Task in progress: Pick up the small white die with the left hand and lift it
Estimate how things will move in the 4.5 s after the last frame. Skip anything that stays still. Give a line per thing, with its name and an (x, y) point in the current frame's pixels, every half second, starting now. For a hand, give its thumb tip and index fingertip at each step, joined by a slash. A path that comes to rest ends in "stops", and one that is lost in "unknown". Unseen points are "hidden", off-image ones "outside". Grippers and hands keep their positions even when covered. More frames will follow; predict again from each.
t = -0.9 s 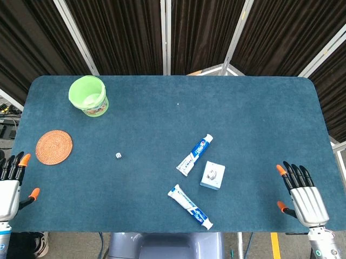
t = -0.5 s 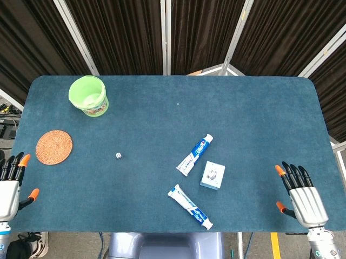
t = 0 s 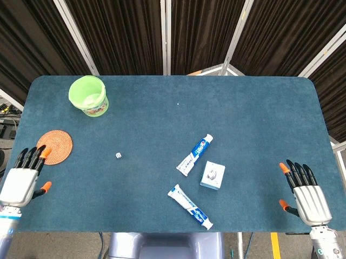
small white die: (118, 155) (118, 155) (118, 155) (118, 155) (118, 155) (118, 155) (118, 154) (129, 151) (144, 152) (146, 156)
left robot hand: (50, 183)/(50, 148) (79, 166)/(89, 148) (100, 162)/(110, 148) (114, 158)/(124, 147) (118, 156)/(127, 148) (119, 156)/(126, 152) (119, 155)/(125, 149) (129, 152)/(135, 144) (138, 148)/(145, 130) (121, 150)/(129, 124)
right robot hand: (281, 200)/(281, 163) (283, 199)/(284, 162) (286, 196)/(289, 159) (288, 195)/(293, 157) (288, 194)/(293, 157) (288, 195)/(292, 157) (287, 195)/(291, 157) (285, 196)/(288, 159) (288, 196)/(292, 159) (288, 197)/(292, 159)

